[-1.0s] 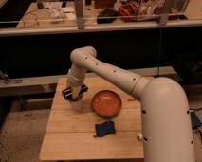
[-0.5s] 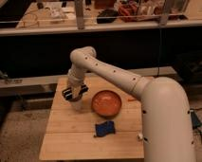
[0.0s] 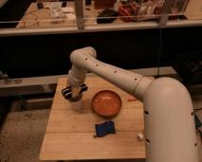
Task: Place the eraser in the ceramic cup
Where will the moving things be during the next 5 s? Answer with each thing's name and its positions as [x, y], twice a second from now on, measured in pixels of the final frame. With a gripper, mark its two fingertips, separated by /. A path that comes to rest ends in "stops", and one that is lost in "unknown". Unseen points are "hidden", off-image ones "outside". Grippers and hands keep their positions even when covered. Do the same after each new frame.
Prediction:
robot gripper: [75, 96]/[73, 90] [79, 101]/[67, 83] stops

